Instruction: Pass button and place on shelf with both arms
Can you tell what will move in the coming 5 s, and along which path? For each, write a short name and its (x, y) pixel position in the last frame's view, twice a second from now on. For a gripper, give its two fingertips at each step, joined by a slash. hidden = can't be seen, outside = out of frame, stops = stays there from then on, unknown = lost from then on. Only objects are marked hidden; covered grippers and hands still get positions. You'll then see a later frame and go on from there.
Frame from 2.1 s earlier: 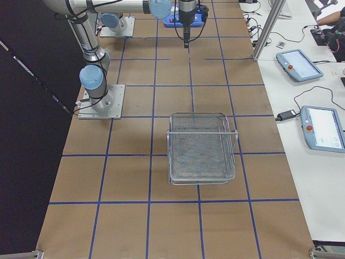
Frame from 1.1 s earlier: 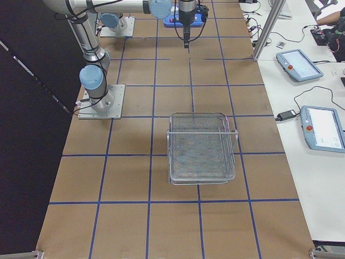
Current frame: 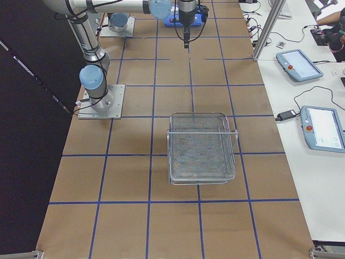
robot's left gripper: outside/(179, 3) (176, 9)/(176, 15) (173, 13)/(174, 19) (173, 14)/(173, 20) (172, 16)/(172, 20) (173, 17)/(173, 19) (178, 11)/(177, 13) (175, 12)/(173, 13) (164, 18)/(160, 19) (166, 16)/(161, 16) (169, 17)/(164, 18)
robot's right gripper: (186, 37)/(186, 48) (186, 37)/(186, 48) (186, 37)/(186, 48) (186, 37)/(186, 48) (186, 37)/(186, 48) (186, 37)/(186, 48) (187, 36)/(187, 47) (189, 31)/(189, 42) (193, 29)/(193, 41) (191, 30)/(189, 46) (183, 20)/(179, 37)

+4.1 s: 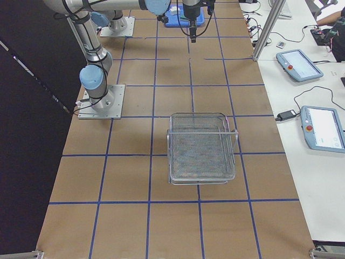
robot's right gripper: (194, 30)/(194, 42) (189, 28)/(185, 44) (182, 19)/(177, 36) (180, 17)/(177, 34) (171, 19)/(169, 36) (164, 14)/(162, 31) (162, 16)/(161, 33) (164, 15)/(163, 32) (165, 16)/(165, 32) (165, 16)/(164, 32) (166, 17)/(165, 29)

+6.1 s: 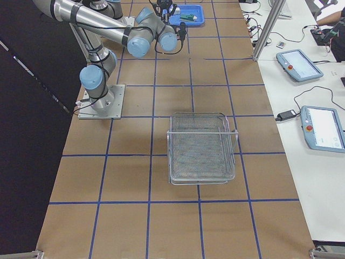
red-capped push button: (166, 16) (166, 16) (167, 17) hidden hidden (196, 87) (195, 104) (190, 121) (189, 127) stops
robot's left gripper: (168, 22)/(162, 22) (169, 22)/(162, 22) (173, 17)/(158, 18) (172, 8)/(158, 9) outside/(163, 0) outside outside outside stops
robot's right gripper: (166, 20)/(166, 26) (166, 20)/(166, 26) (167, 19)/(167, 25) (173, 27)/(174, 33) (184, 52)/(185, 58) (195, 75)/(197, 79) (197, 102)/(198, 107) (192, 115)/(192, 121) (191, 107)/(191, 121) (186, 70)/(186, 85) (185, 34)/(183, 46)

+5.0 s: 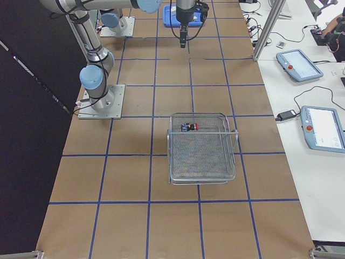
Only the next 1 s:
robot's right gripper: (185, 36)/(183, 48) (187, 28)/(186, 39) (186, 29)/(186, 40)

